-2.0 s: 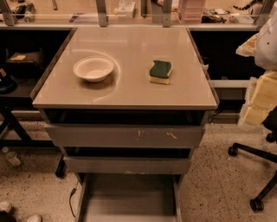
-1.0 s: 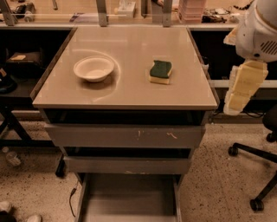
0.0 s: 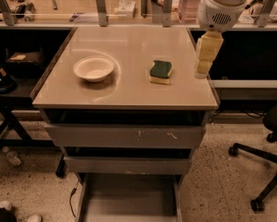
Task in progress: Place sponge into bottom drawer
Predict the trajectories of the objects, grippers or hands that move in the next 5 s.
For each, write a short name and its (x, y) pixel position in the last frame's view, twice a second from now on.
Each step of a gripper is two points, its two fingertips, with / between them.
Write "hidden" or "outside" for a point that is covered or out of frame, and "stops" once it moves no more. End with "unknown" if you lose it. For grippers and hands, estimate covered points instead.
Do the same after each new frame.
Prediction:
robot gripper with yellow fingers: (200, 77)/(199, 22) (196, 75)/(196, 22) (185, 72)/(186, 25) (174, 70)/(176, 28) (170, 69)/(172, 30) (168, 73)/(170, 35) (166, 78)/(168, 42) (164, 83)/(166, 48) (163, 86)/(165, 52) (162, 85)/(164, 57) (162, 83)/(164, 62)

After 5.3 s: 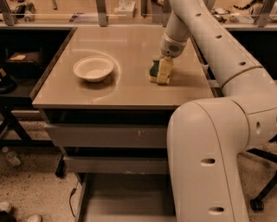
green and yellow sponge: (160, 72) (161, 72) (167, 71) (175, 76) (175, 91) (179, 97) (183, 113) (186, 134) (187, 145) (184, 168) (179, 179)
robot gripper with yellow fingers: (161, 82)/(163, 65) (163, 83)/(164, 65) (168, 83)/(170, 64) (175, 89)/(178, 68) (175, 104)/(177, 83) (180, 111)/(182, 89) (183, 127)/(186, 105) (185, 149)/(188, 126) (185, 160)/(189, 137) (181, 181)/(184, 161) (176, 191)/(179, 172)

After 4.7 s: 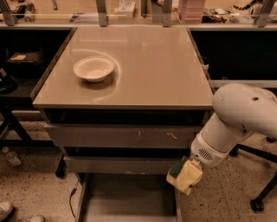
green and yellow sponge: (183, 175) (177, 181) (171, 186) (165, 190) (158, 193) (156, 197) (151, 202) (149, 203) (147, 204) (143, 204) (142, 204)
robot gripper with yellow fingers: (180, 188)/(183, 168) (174, 192)/(176, 174) (169, 197)/(170, 180) (162, 200)/(164, 185) (155, 202)/(156, 188) (152, 205)/(154, 191) (146, 210)/(148, 197) (144, 210)/(146, 198) (142, 210)/(144, 198) (138, 209)/(140, 198) (137, 209)/(138, 199)

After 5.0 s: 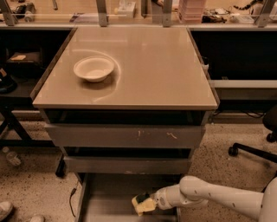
green and yellow sponge: (142, 204) (141, 202) (141, 198) (140, 199) (140, 199) (139, 200) (139, 201) (140, 200) (144, 199) stops
robot gripper with yellow fingers: (137, 209)/(138, 199) (135, 207)/(137, 197) (135, 202)/(136, 194) (134, 203)/(136, 194) (134, 203)/(135, 195) (133, 204)/(135, 196) (133, 204)/(135, 196) (132, 205)/(135, 195) (129, 206)/(138, 192) (130, 206)/(139, 193) (135, 199)/(142, 191)

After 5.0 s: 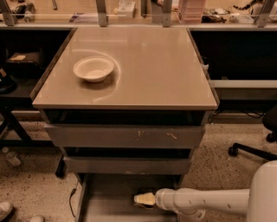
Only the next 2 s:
robot gripper with yellow fingers: (135, 199)/(142, 191) (137, 193)/(144, 189) (150, 196)/(157, 196) (169, 203)/(176, 207) (188, 210)/(195, 218)

